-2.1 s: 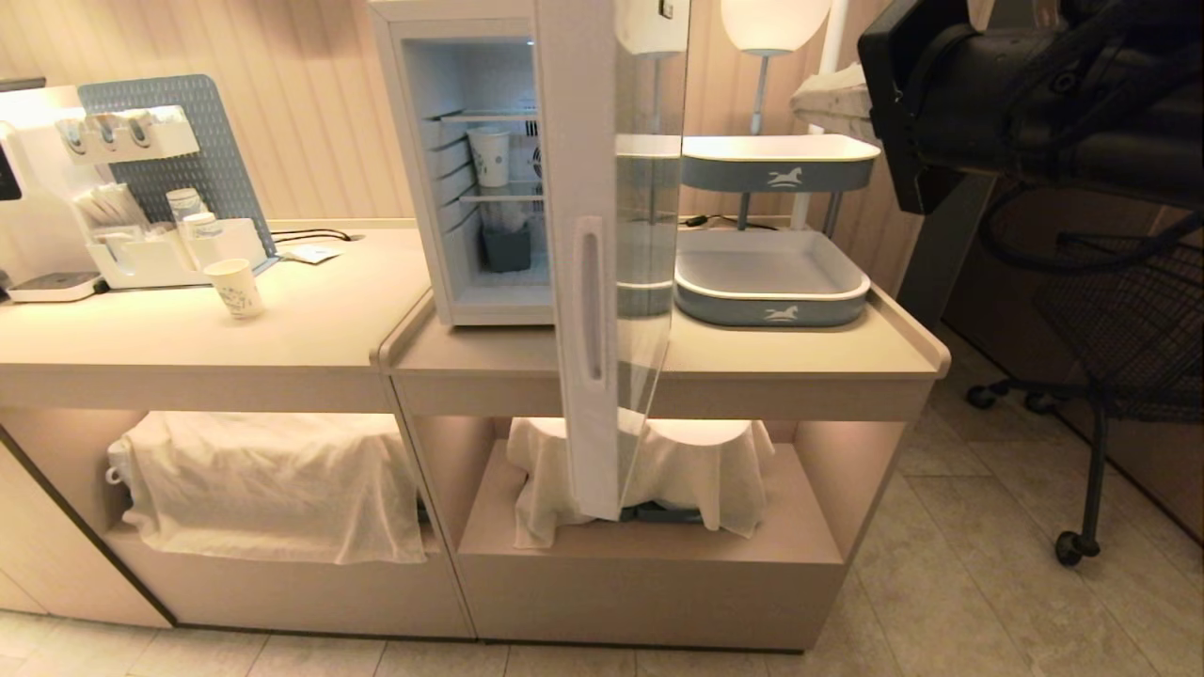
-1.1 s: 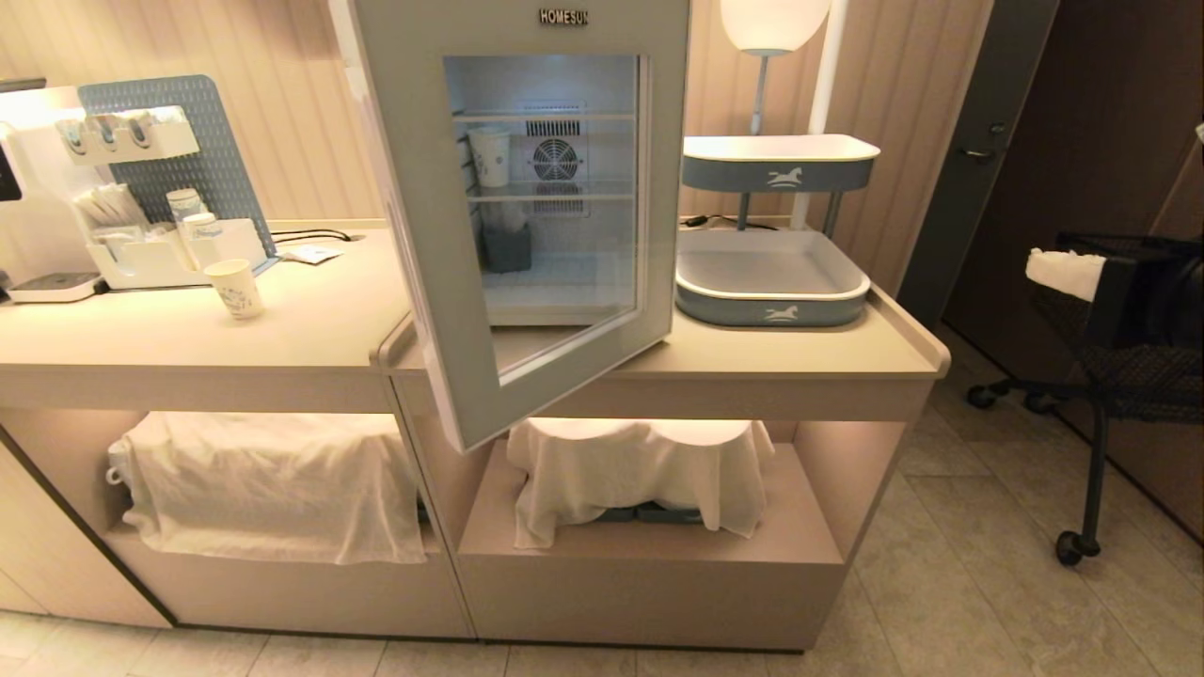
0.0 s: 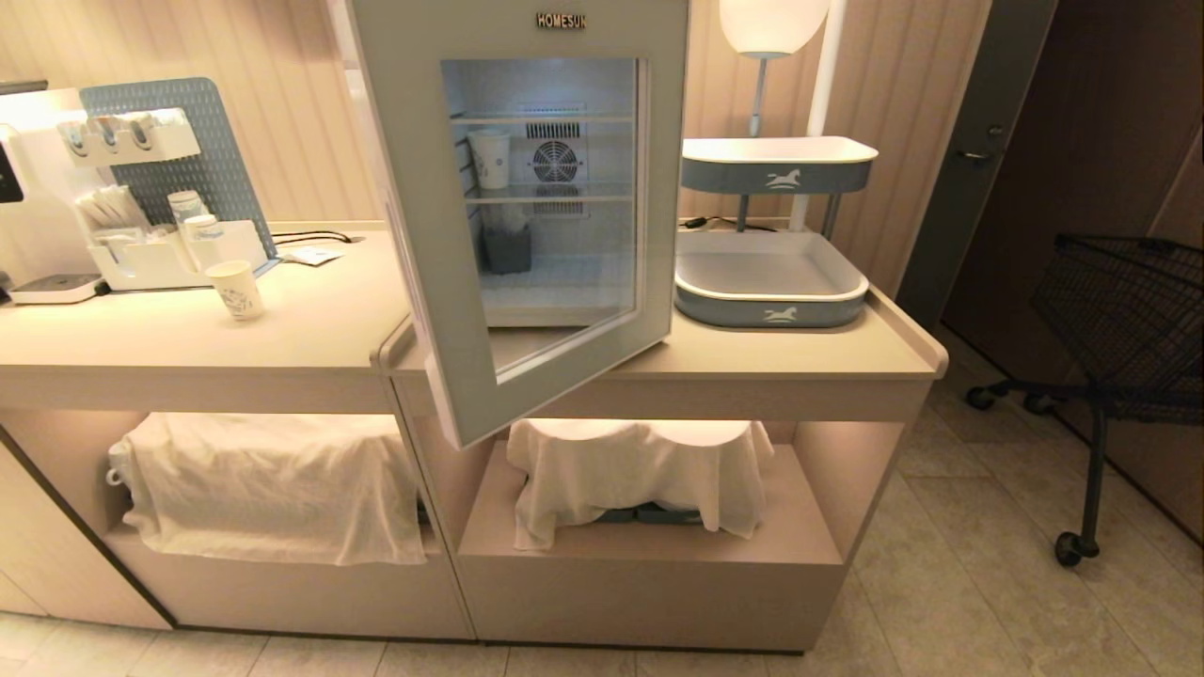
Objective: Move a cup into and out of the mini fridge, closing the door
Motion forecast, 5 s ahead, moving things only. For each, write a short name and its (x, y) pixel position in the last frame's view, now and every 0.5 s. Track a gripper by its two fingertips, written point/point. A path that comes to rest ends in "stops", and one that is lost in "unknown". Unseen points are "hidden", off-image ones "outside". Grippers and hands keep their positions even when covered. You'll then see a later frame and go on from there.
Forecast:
mini fridge glass door: (529, 197) (529, 197) (529, 197) (529, 197) (529, 197) (529, 197) (537, 196) (619, 195) (713, 194) (793, 196) (873, 198)

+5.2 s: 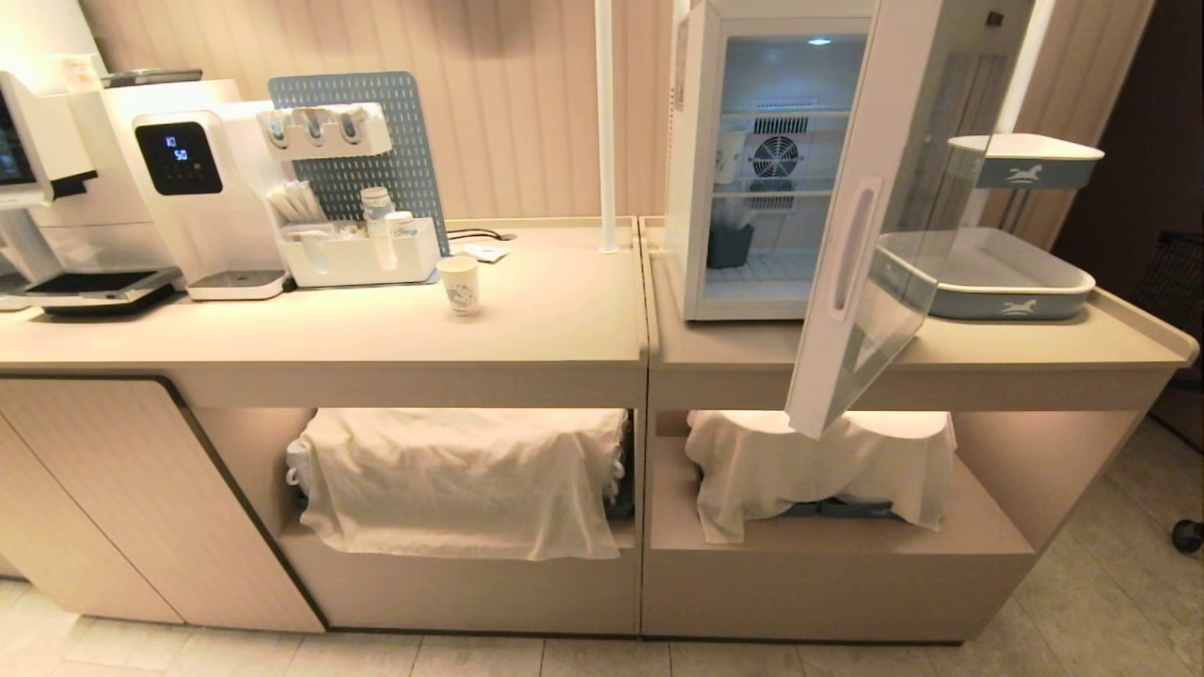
mini fridge glass door: (905, 199) (909, 199) (913, 199) (915, 199) (916, 199) (916, 199) (916, 199) (903, 193) (885, 184) (867, 175) (865, 172)
robot's right gripper: outside outside outside (1016, 172)/(1017, 174) (895, 168)/(896, 170) (960, 191)/(962, 193) (980, 172)/(982, 172) (938, 123)/(940, 124) (874, 84)/(876, 85) (792, 97)/(794, 98) (784, 102)/(787, 102)

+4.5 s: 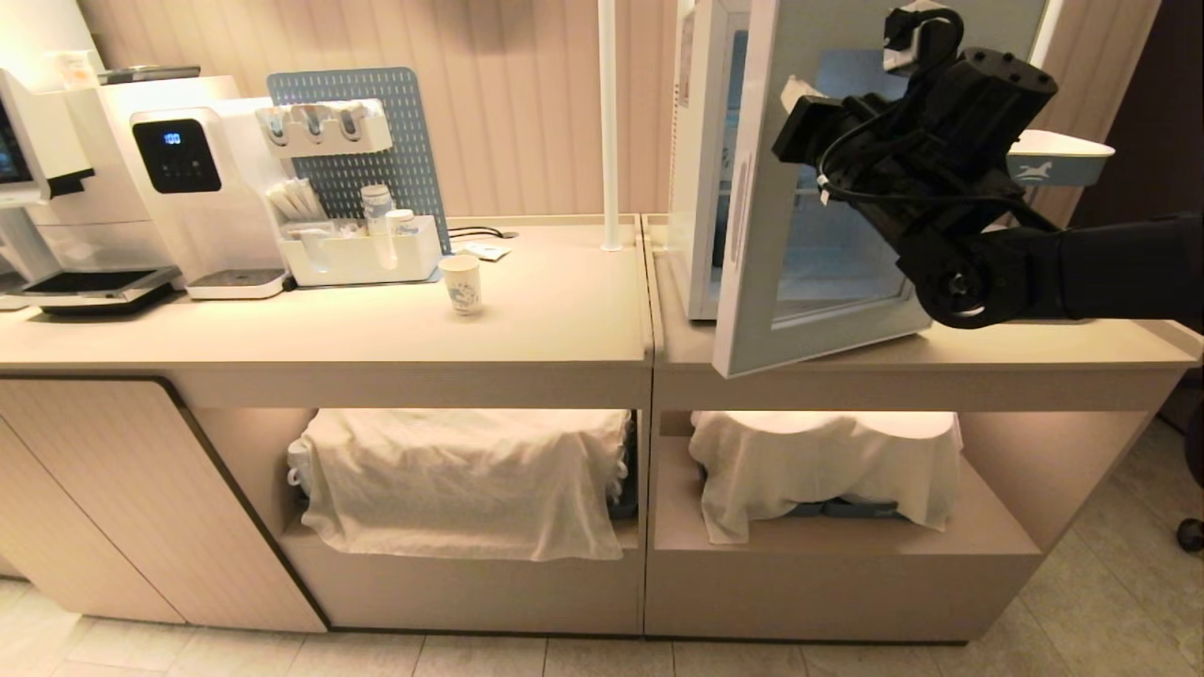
robot's right gripper: (790, 101)/(792, 101) (785, 103)/(787, 103) (748, 197)/(750, 197) (731, 270)/(733, 270) (733, 286)/(735, 286) (730, 343)/(732, 343) (734, 330)/(736, 330) (762, 264)/(764, 264) (797, 255)/(799, 255) (953, 274)/(956, 274) outside

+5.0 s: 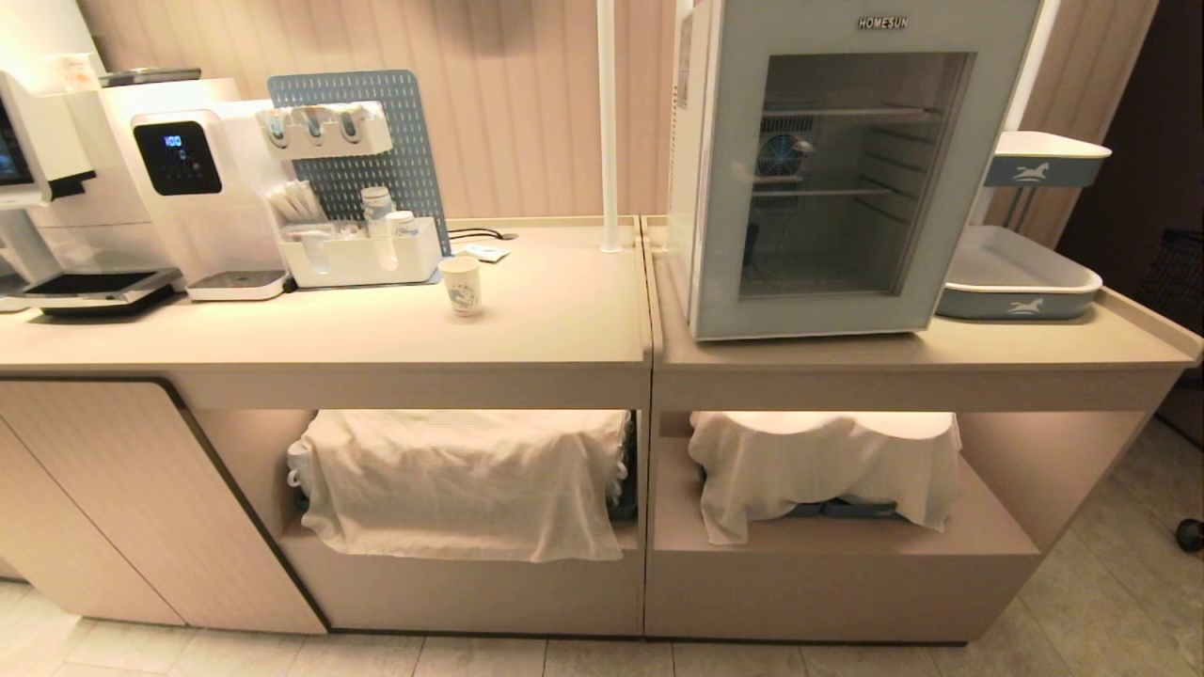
mini fridge glass door: (852, 167) (850, 169) (850, 169) (850, 169) (850, 169) (850, 169) (850, 169) (850, 169) (860, 172) (894, 182) (938, 195)

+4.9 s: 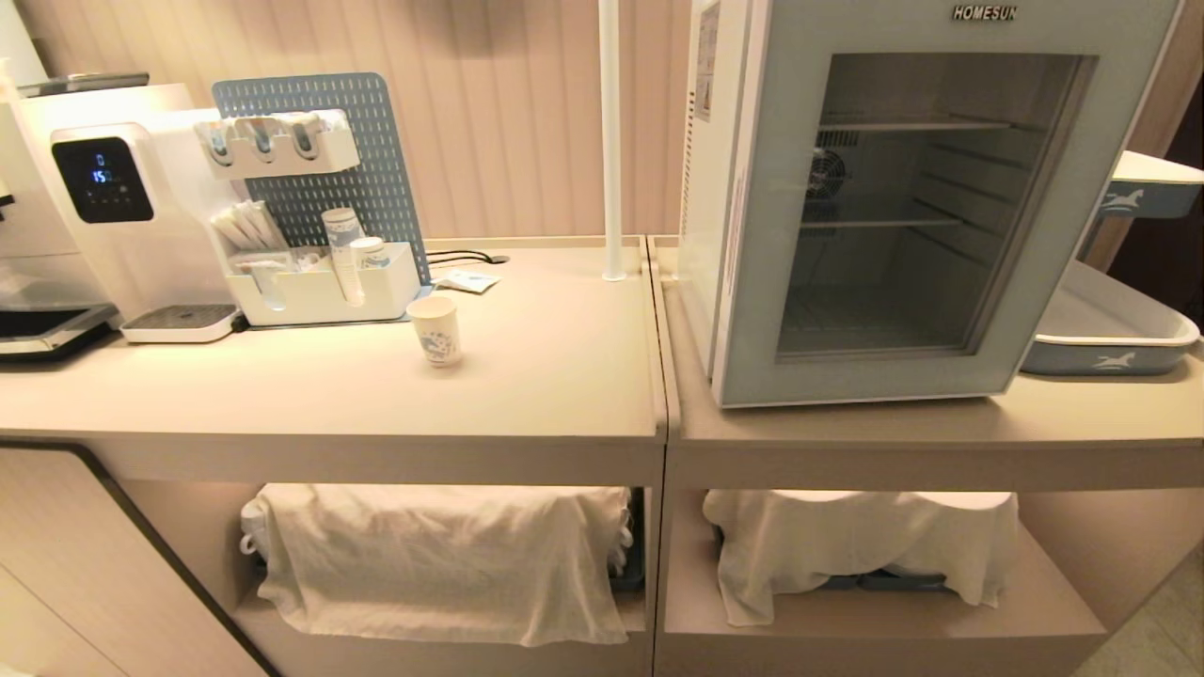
mini fridge glass door: (935, 194) (947, 199) (960, 204) (869, 205) (763, 207) (656, 209) stops
robot's left gripper: outside outside outside outside outside outside outside outside outside (33, 373)/(33, 373) (212, 307)/(214, 306)

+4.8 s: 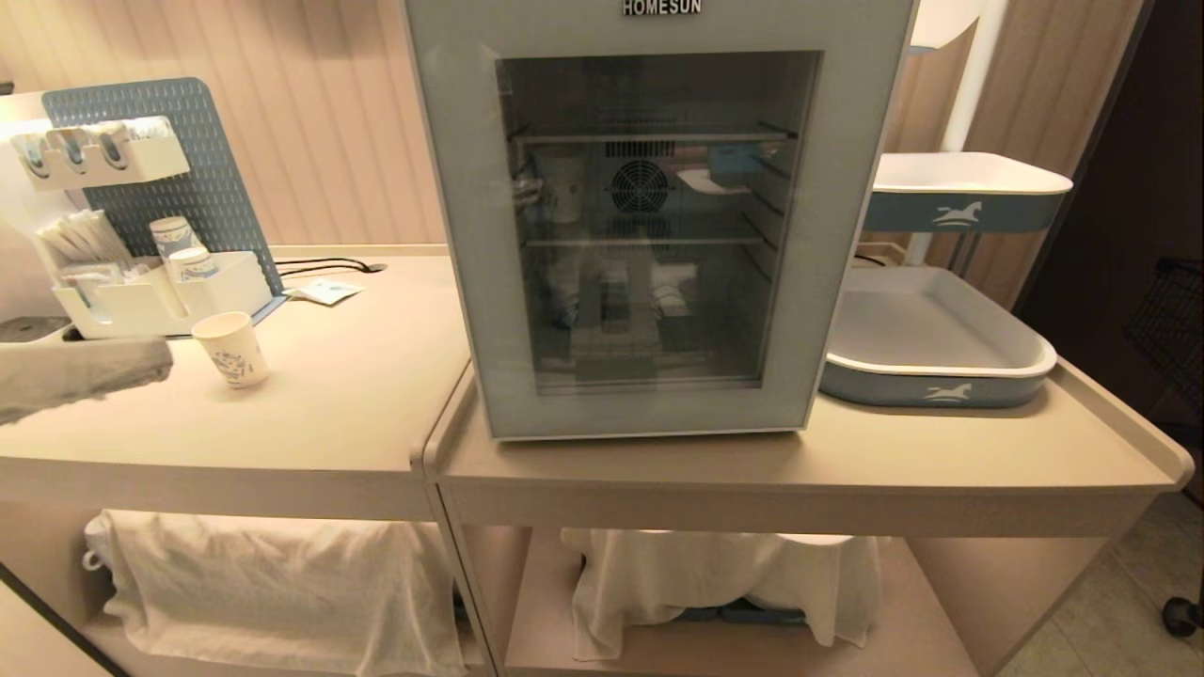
robot's left gripper: (169, 328)/(170, 326) (254, 321)/(255, 320) (266, 318)/(268, 317) (290, 329)/(291, 329) (334, 333)/(336, 333) (398, 320)/(408, 318) (409, 323)/(437, 320) (422, 277)/(457, 282) (433, 271)/(471, 279) (443, 270)/(482, 279) (457, 267)/(496, 276)

